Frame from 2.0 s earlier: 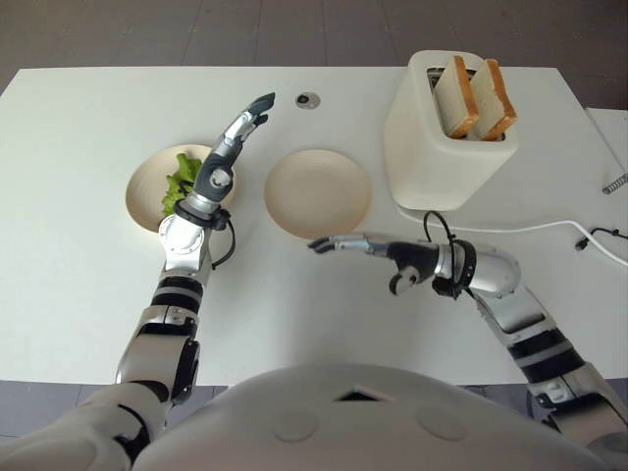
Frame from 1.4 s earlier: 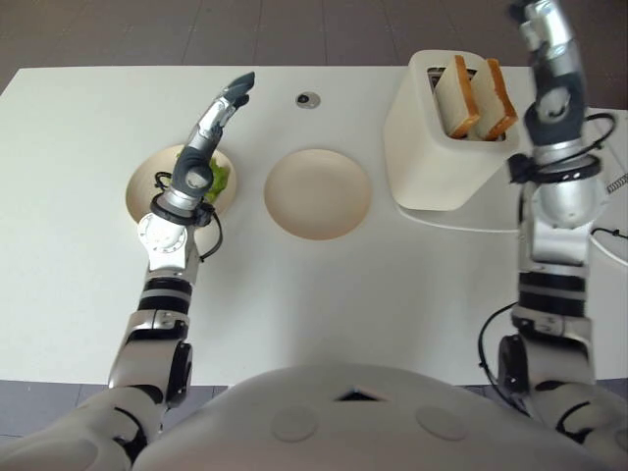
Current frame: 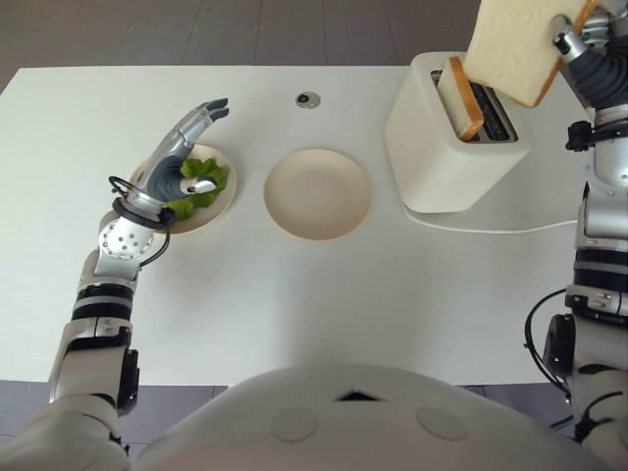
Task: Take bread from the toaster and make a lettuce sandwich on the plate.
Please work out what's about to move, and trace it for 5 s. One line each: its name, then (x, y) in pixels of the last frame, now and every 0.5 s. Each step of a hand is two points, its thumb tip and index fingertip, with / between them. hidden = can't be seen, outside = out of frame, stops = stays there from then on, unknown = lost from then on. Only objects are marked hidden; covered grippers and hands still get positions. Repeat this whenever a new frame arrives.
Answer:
white bread slice: (525, 41) (504, 46) (333, 161) (316, 210) (334, 250) (335, 295) (352, 261) (360, 235) (361, 269) (364, 282) (364, 282)
white bread slice: (459, 102) (465, 102) (465, 102) (465, 102) (465, 102) (465, 102) (465, 102) (472, 103) stops
beige plate: (318, 194) (318, 194) (316, 197) (319, 207) (338, 226) (336, 251) (336, 259) (335, 262) stops
left robot hand: (216, 184)/(228, 100) (203, 167)/(191, 92) (208, 173)/(187, 112) (214, 206)/(205, 163) (201, 205)/(206, 163) (198, 203)/(205, 162) stops
right robot hand: (557, 22)/(584, 8) outside (356, 144)/(370, 122) (337, 207)/(352, 191) (356, 264)/(360, 249) (377, 274)/(354, 259) (397, 239)/(371, 221) (392, 221)/(374, 202) (392, 236)/(357, 198) (410, 227)/(367, 182) (462, 289)/(400, 250)

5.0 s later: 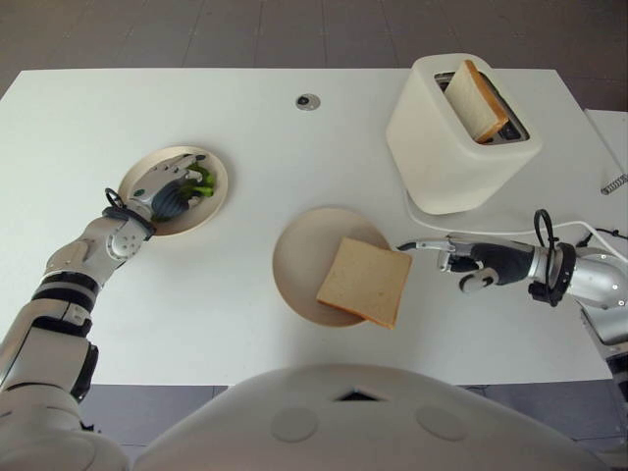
white bread slice: (364, 282) (364, 282) (359, 279) (347, 273) (336, 268) stops
white bread slice: (475, 103) (475, 103) (475, 103) (475, 103) (475, 103) (475, 103) (475, 103) (475, 103) (475, 103) (477, 99) (490, 79)
green lettuce leaf: (186, 189) (189, 188) (189, 188) (192, 186) (199, 182) (279, 199) (330, 250) (340, 267) (335, 270) stops
left robot hand: (199, 199)/(205, 157) (201, 198)/(208, 156) (202, 198)/(209, 156) (204, 196)/(211, 152) (209, 190)/(218, 141) (275, 214)/(302, 160) (317, 266)/(362, 220) (332, 289)/(377, 240) (326, 294)/(375, 227) (319, 276)/(368, 202) (311, 262)/(362, 179)
right robot hand: (461, 288)/(397, 248) (466, 295)/(439, 276) (445, 303)/(424, 294) (409, 295)/(388, 285) (397, 286)/(375, 275) (409, 270)/(387, 259) (421, 259)/(399, 247) (440, 241)/(404, 217) (509, 172)/(435, 103) (504, 102)/(520, 54) (515, 70)/(538, 33)

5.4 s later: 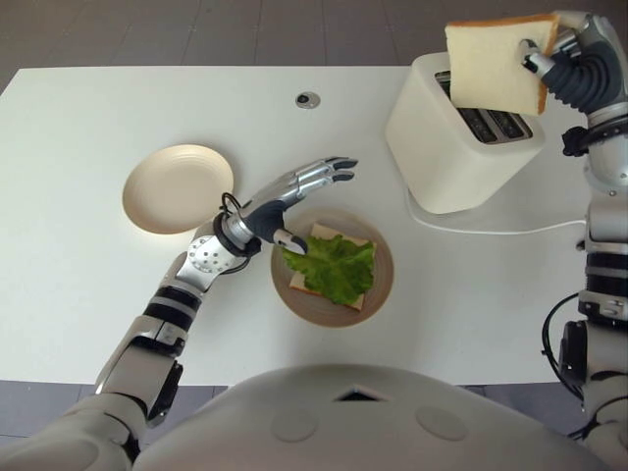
white bread slice: (334, 267) (334, 267) (334, 267) (336, 265) (342, 261) (346, 260) (339, 252) (339, 252) (324, 204) (314, 173) (313, 169)
white bread slice: (499, 64) (419, 174) (359, 247) (344, 254) (348, 251) (352, 251) (341, 237) (341, 237) (322, 189) (310, 157) (310, 152)
green lettuce leaf: (330, 268) (327, 268) (326, 268) (329, 266) (337, 263) (341, 262) (331, 254) (331, 254) (318, 205) (309, 173) (306, 169)
beige plate: (333, 267) (333, 267) (333, 267) (335, 266) (341, 264) (345, 263) (339, 256) (339, 256) (322, 203) (312, 169) (312, 166)
beige plate: (179, 189) (179, 189) (179, 189) (179, 189) (179, 189) (179, 189) (179, 189) (179, 189) (174, 183) (169, 178) (166, 175)
left robot hand: (305, 251)/(357, 161) (192, 222)/(287, 108) (151, 237)/(276, 125) (229, 287)/(334, 215) (285, 294)/(349, 242) (283, 302)/(347, 251) (278, 274)/(324, 235) (240, 333)/(263, 327) (258, 259)/(272, 248) (224, 198)/(266, 151) (158, 172)/(249, 76)
right robot hand: (523, 45)/(552, 17) (434, 150)/(441, 123) (362, 218)/(357, 193) (331, 224)/(328, 204) (330, 189)/(318, 175) (350, 102)/(322, 92) (418, 255)/(405, 247) (439, 308)/(418, 300) (382, 257)/(367, 247) (396, 183)/(366, 149) (468, 118)/(410, 50)

